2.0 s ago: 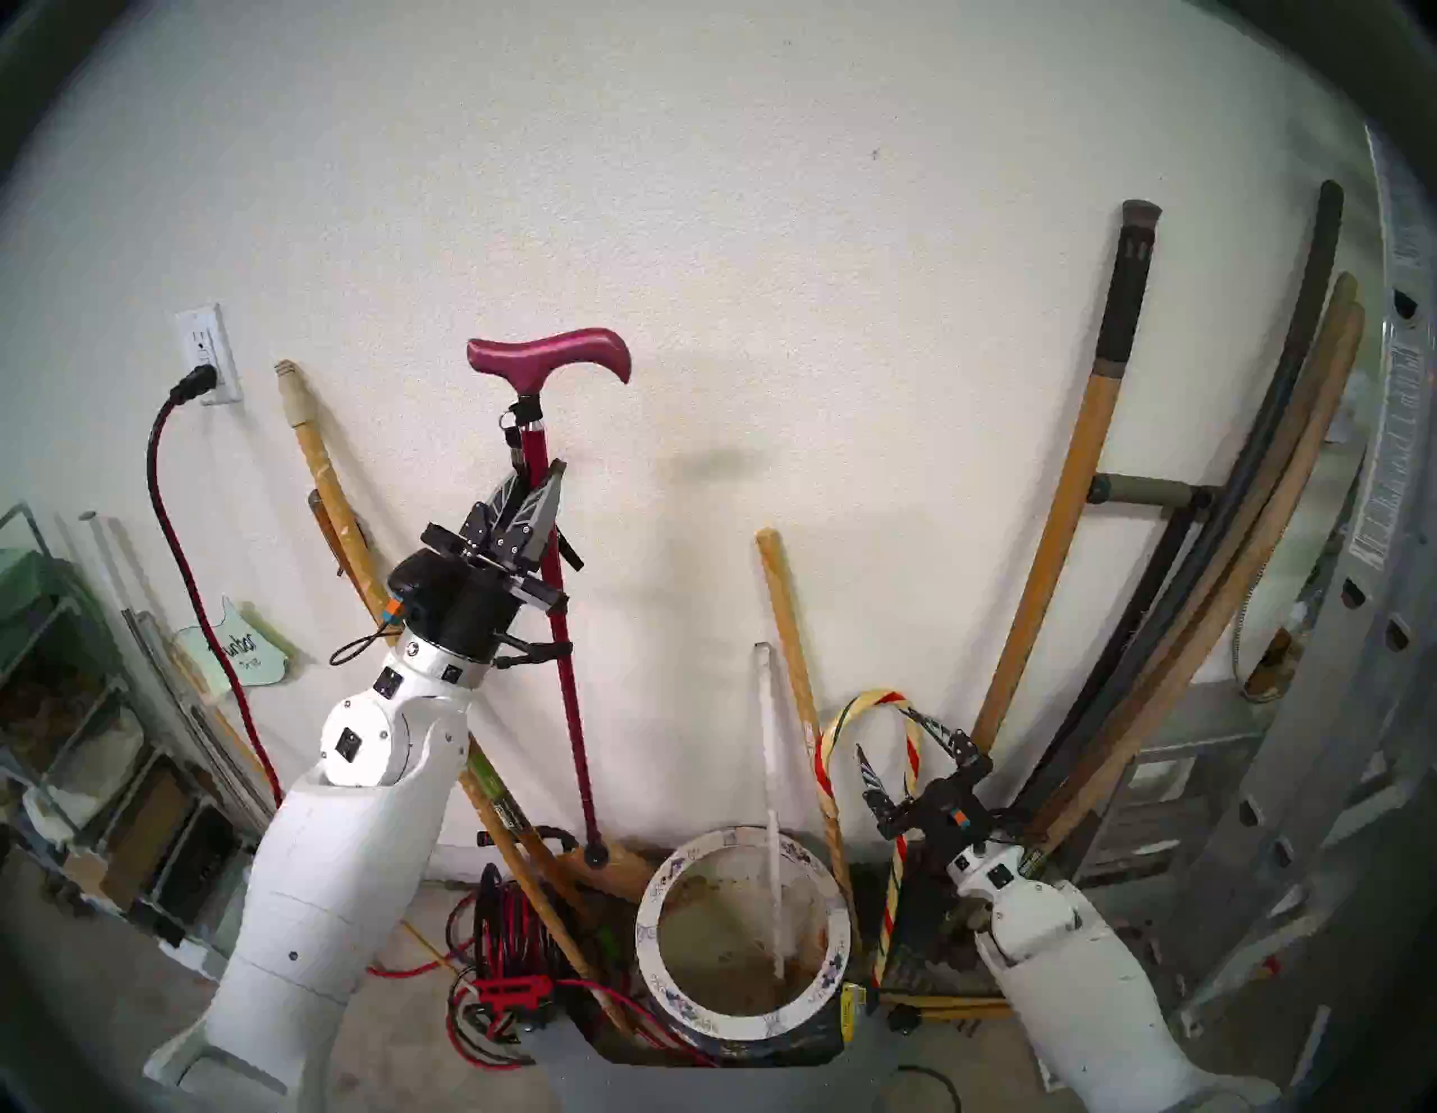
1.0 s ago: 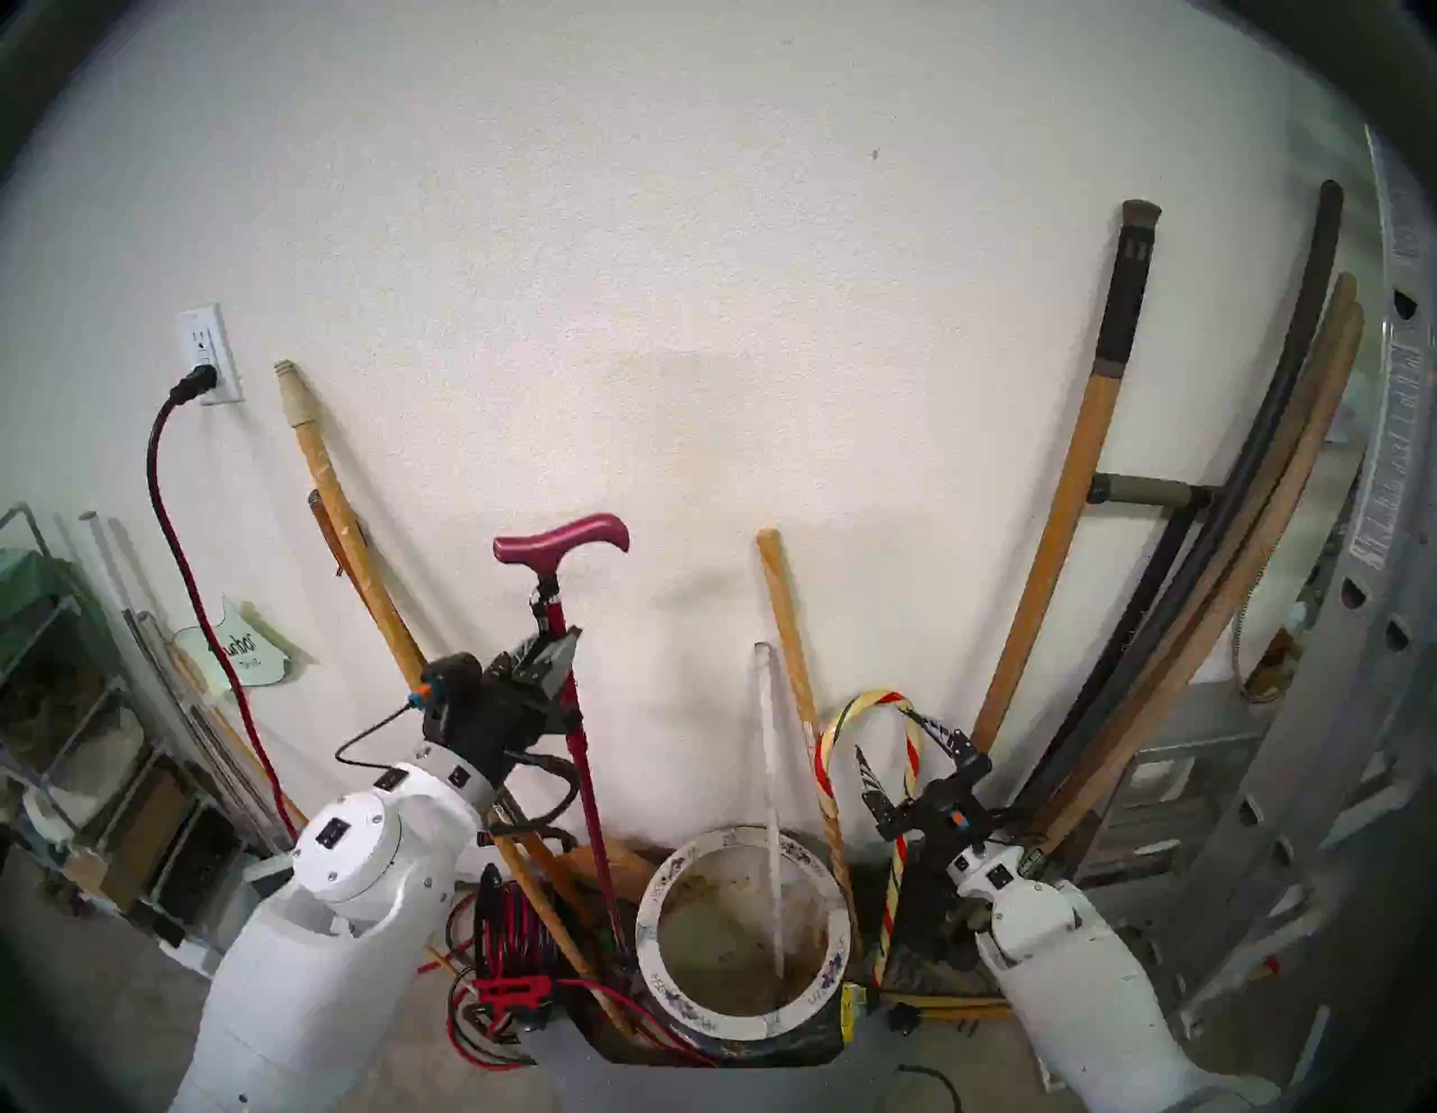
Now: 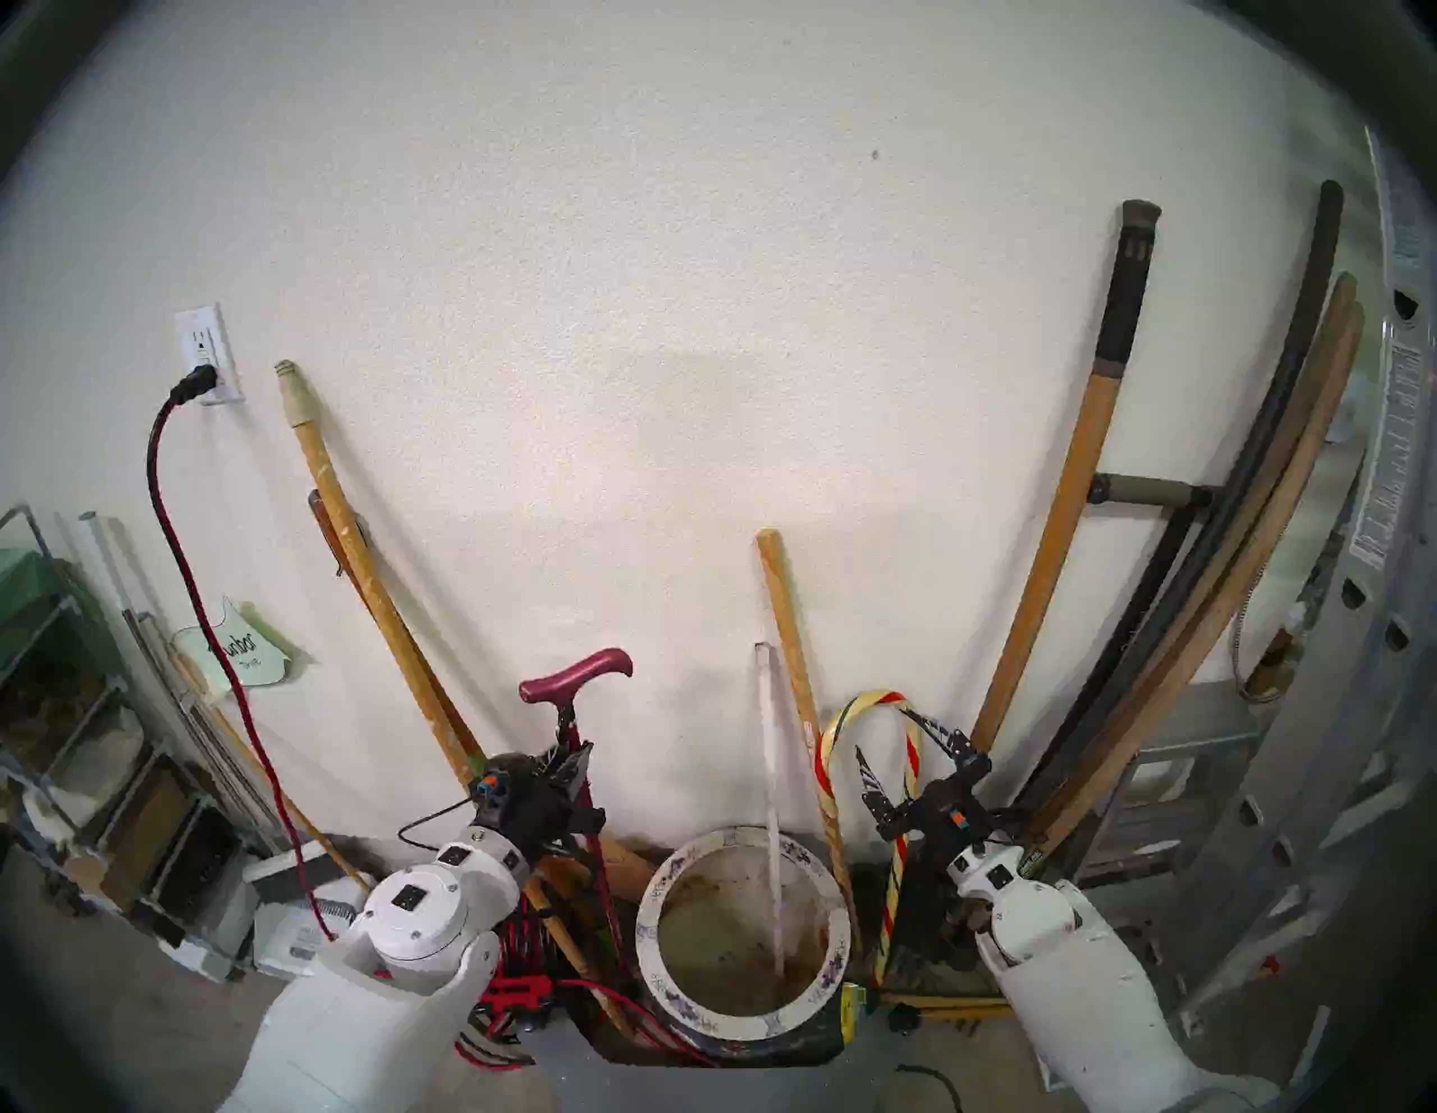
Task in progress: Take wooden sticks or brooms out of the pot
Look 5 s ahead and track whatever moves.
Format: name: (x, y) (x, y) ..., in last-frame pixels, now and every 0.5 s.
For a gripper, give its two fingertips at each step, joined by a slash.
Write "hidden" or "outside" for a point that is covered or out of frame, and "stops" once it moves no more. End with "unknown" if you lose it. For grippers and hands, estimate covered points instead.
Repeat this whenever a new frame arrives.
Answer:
red walking cane: (586, 799) (584, 821) (575, 806) (569, 790) (567, 788) (559, 788) (553, 789) (537, 790) (566, 790) (604, 792) (600, 800)
robot's left gripper: (575, 738)/(586, 740) (575, 756)/(585, 759) (562, 741)/(572, 741) (556, 723)/(566, 723) (541, 734)/(589, 733) (521, 777)/(573, 774) (510, 779)/(562, 776) (503, 766)/(555, 763) (555, 720)/(607, 719) (580, 696)/(634, 695) (596, 708)/(604, 708)

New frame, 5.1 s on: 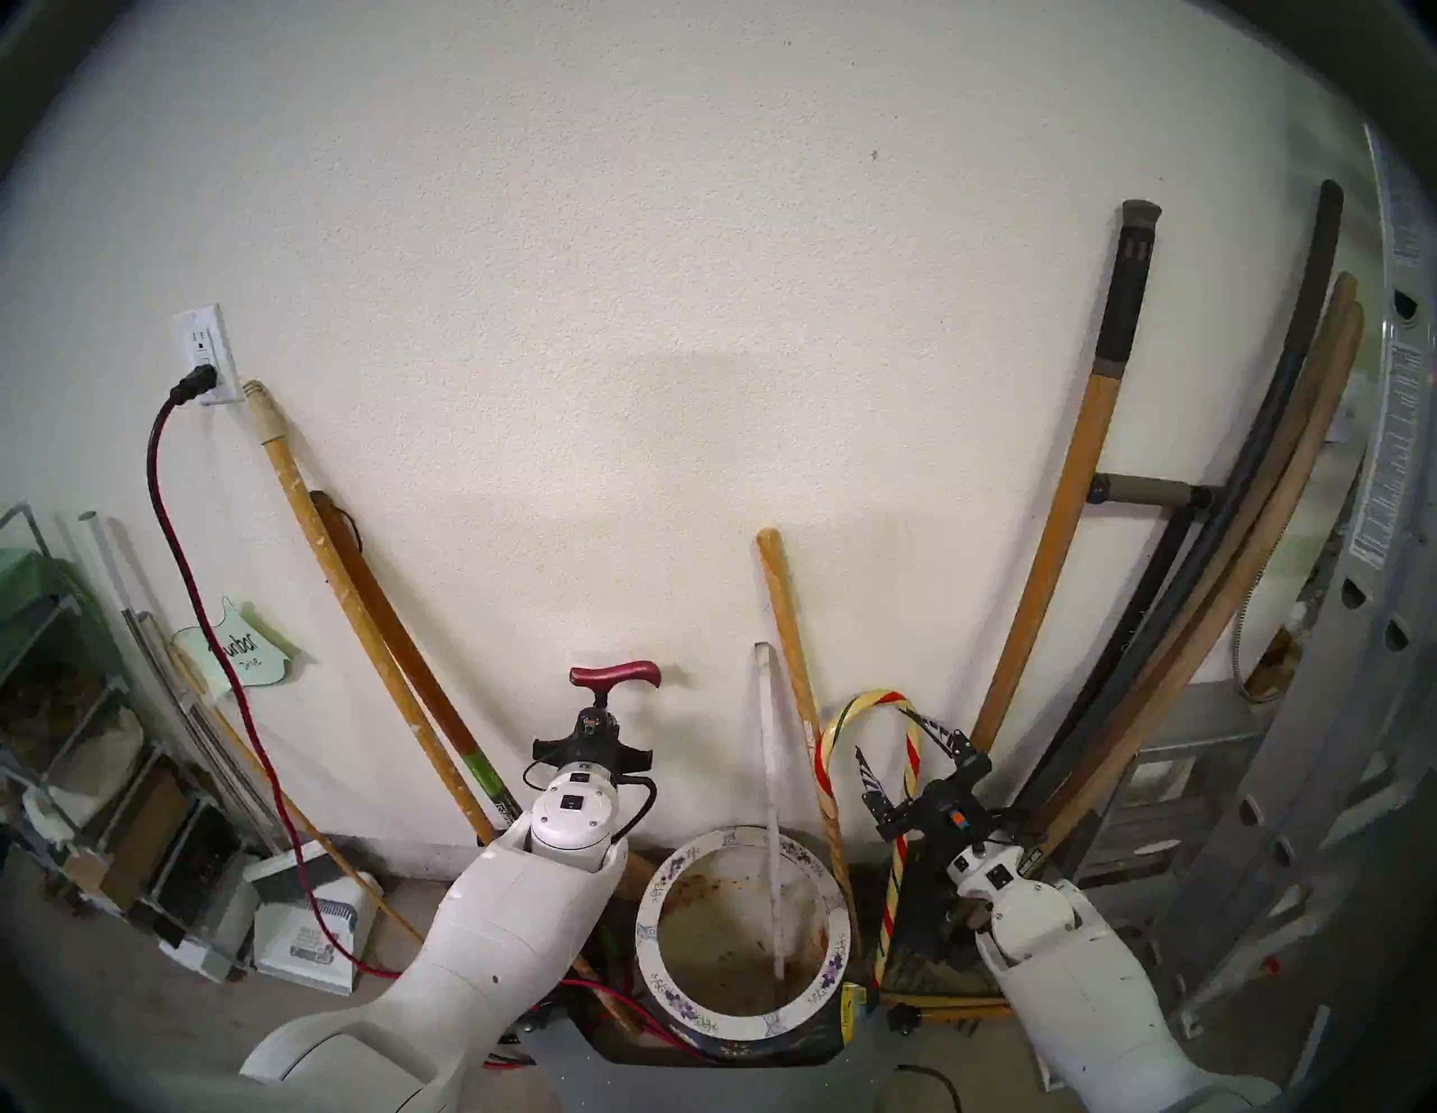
red walking cane: (600, 801) (566, 797) (559, 792) (559, 786) (553, 785) (549, 785) (548, 785) (548, 785) (553, 785) (559, 785) (565, 785)
robot's left gripper: (598, 711)/(607, 711) (556, 717)/(565, 718) (537, 706)/(545, 706) (550, 701)/(558, 702) (536, 699)/(543, 700) (535, 728)/(542, 730) (508, 767)/(555, 778) (523, 738)/(571, 746) (536, 710)/(587, 719) (522, 707)/(575, 721) (487, 710)/(544, 721)

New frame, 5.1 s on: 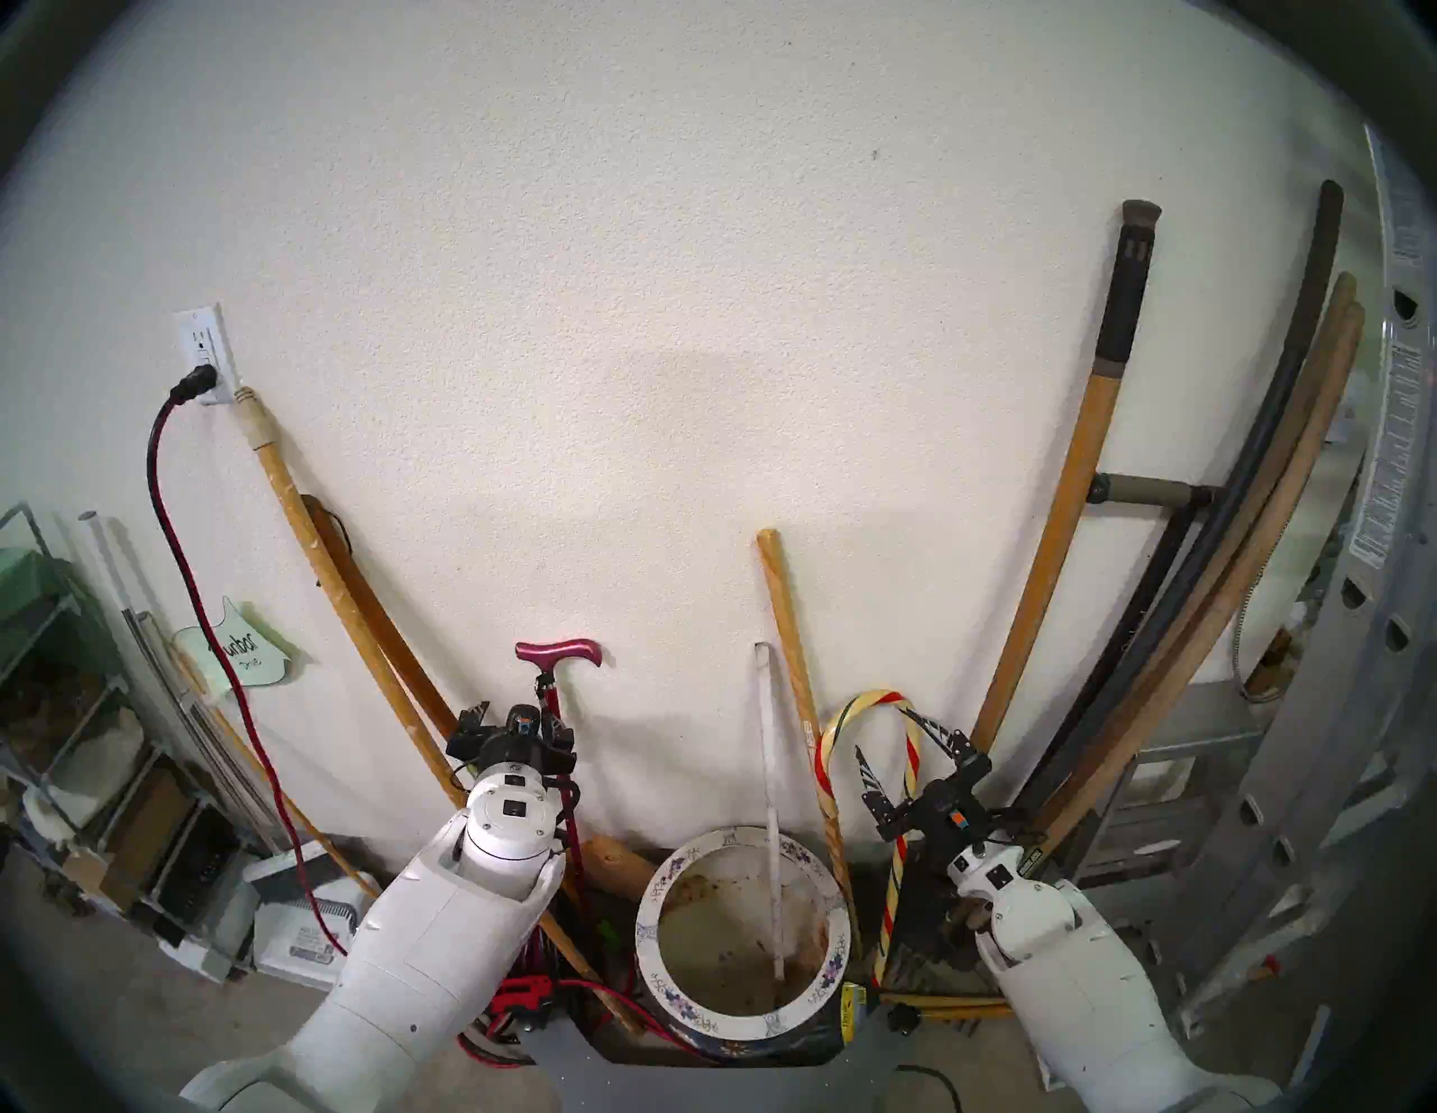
robot's left gripper: (488, 702)/(546, 712) (481, 648)/(547, 647) (448, 619)/(525, 612) (442, 628)/(522, 620) stops
robot's right gripper: (908, 712)/(856, 747) (908, 712)/(856, 747) (908, 712)/(856, 747) (908, 712)/(857, 747) (903, 724)/(853, 760) (871, 754)/(826, 792) (837, 766)/(796, 804) (801, 752)/(763, 789) (785, 724)/(746, 759) (777, 715)/(737, 749) (770, 708)/(730, 741)

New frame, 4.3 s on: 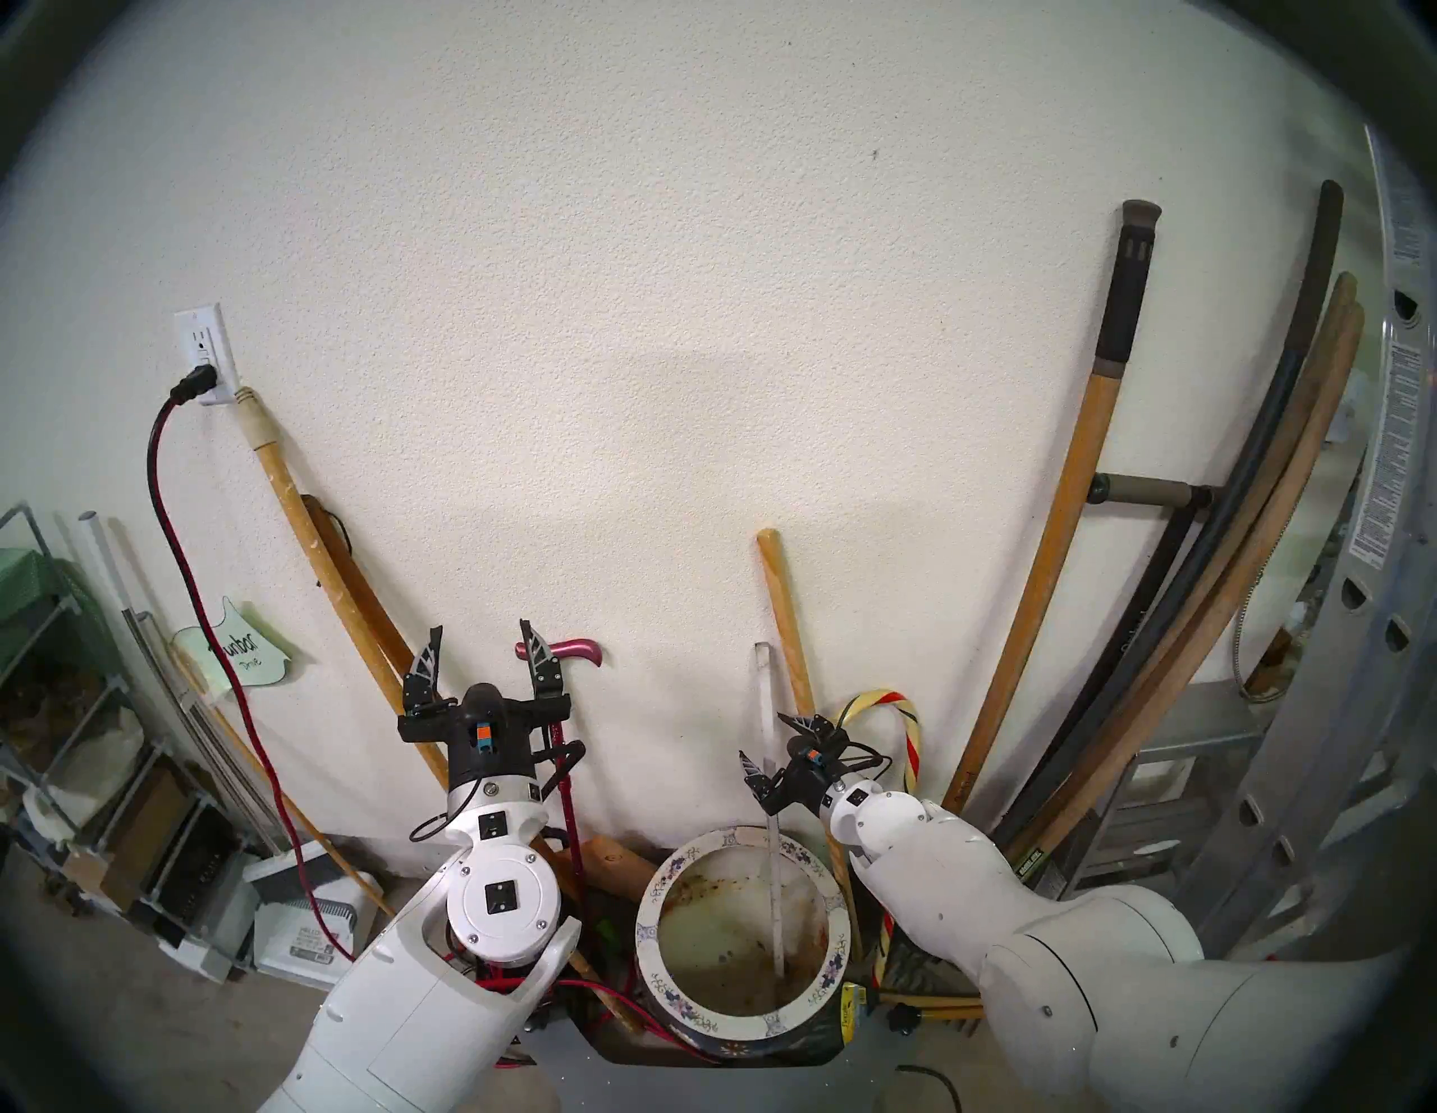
white wooden stick: (772, 808) (772, 808) (771, 808) (769, 807) (766, 806) (771, 805) (773, 806) (774, 811) (776, 807) (772, 788) (783, 748)
robot's right gripper: (779, 716)/(740, 750) (774, 713)/(734, 746) (762, 697)/(722, 729) (761, 694)/(720, 724) (763, 684)/(732, 706) (758, 685)/(750, 691) (753, 703)/(746, 709) (756, 713)/(749, 719) (761, 718)/(755, 724) (760, 697)/(754, 702) (779, 640)/(773, 644)

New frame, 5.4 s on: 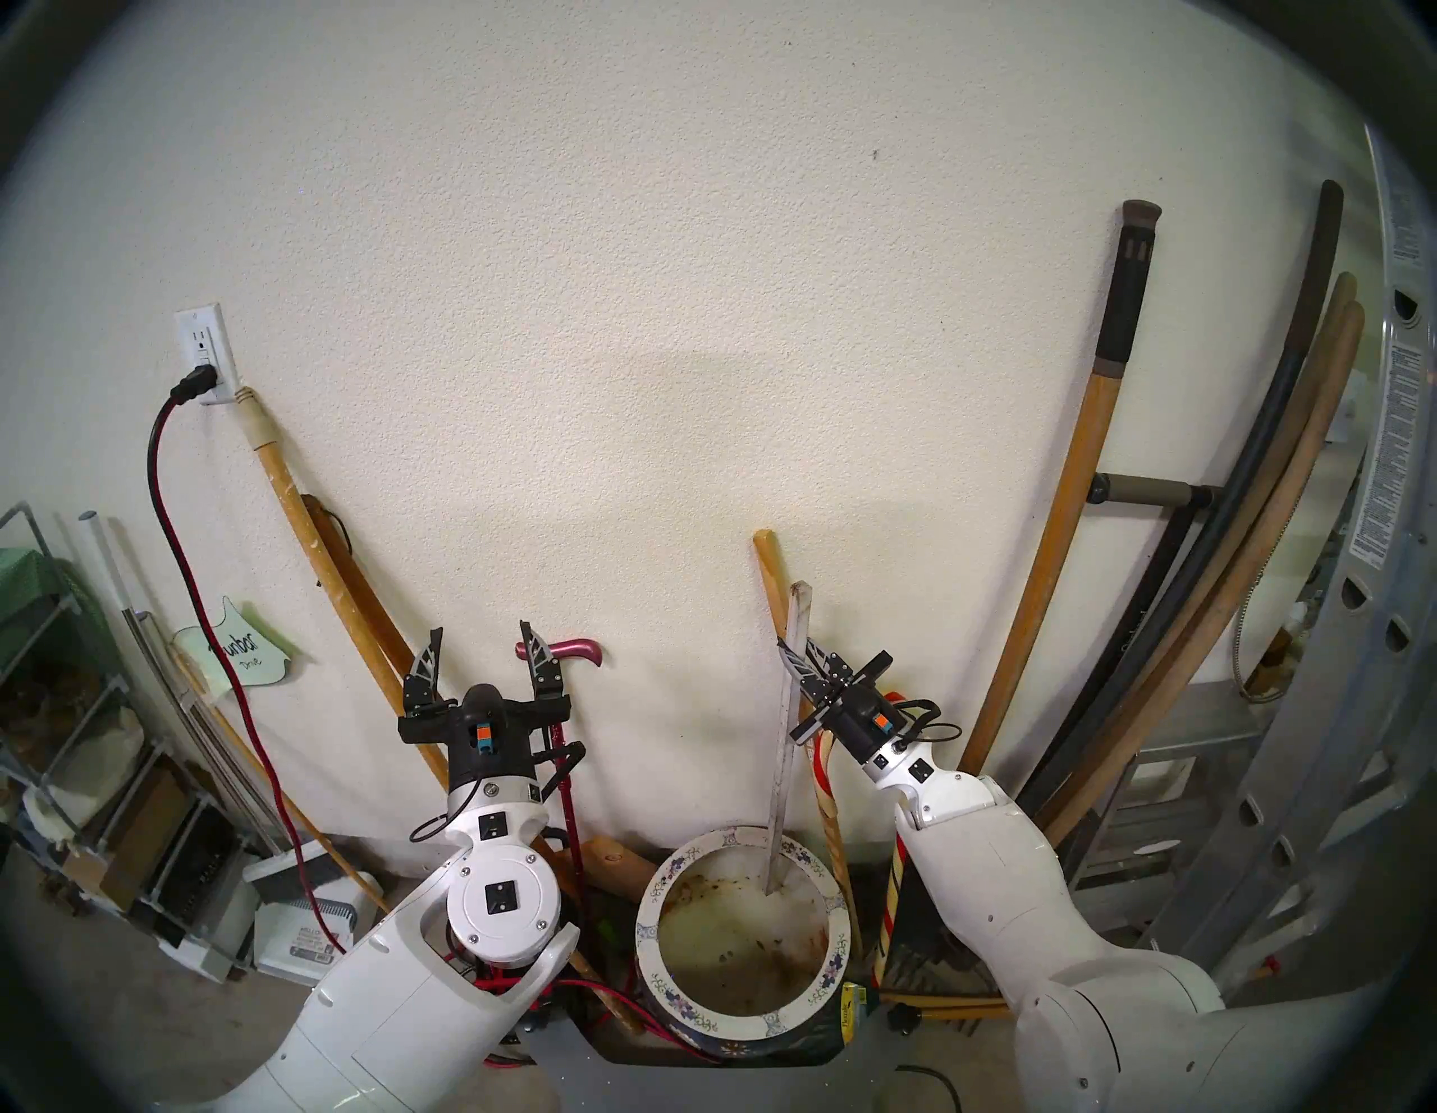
white wooden stick: (788, 734) (810, 731) (830, 720) (844, 694) (868, 666) (890, 657) (928, 688) (978, 741) (987, 802) (971, 855) (934, 870)
robot's right gripper: (786, 632)/(780, 637) (814, 645)/(808, 651) (846, 619)/(839, 624) (862, 584)/(855, 591) (894, 554)/(887, 561) (927, 547)/(920, 554) (937, 560)/(930, 568) (981, 630)/(976, 638) (1014, 691)/(1011, 698) (976, 726)/(973, 730) (932, 729)/(927, 732)

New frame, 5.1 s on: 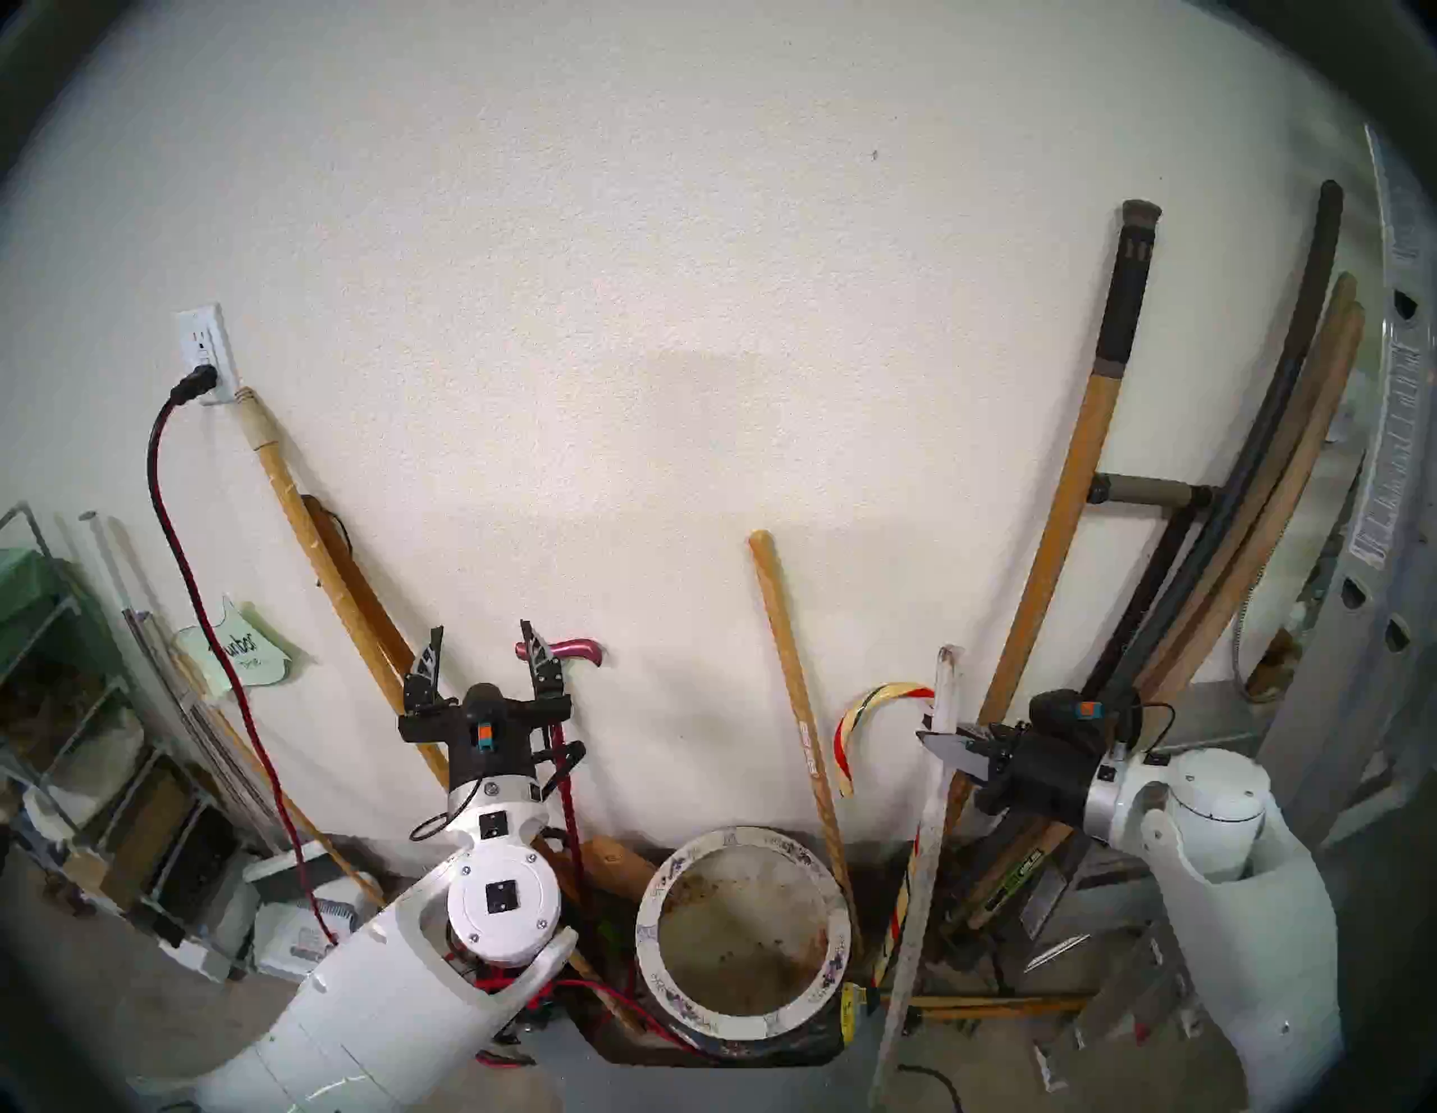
white wooden stick: (925, 871) (905, 855) (907, 830) (919, 828) (931, 825) (942, 822) (952, 817) (947, 809) stops
robot's right gripper: (926, 728)/(921, 731) (904, 724)/(899, 728) (904, 716)/(898, 720) (907, 709)/(902, 712) (927, 714)/(921, 717) (958, 698)/(953, 700) (974, 689)/(969, 690) (962, 690)/(953, 693) (977, 686)/(936, 697) (988, 687)/(945, 700) (977, 700)/(934, 721)

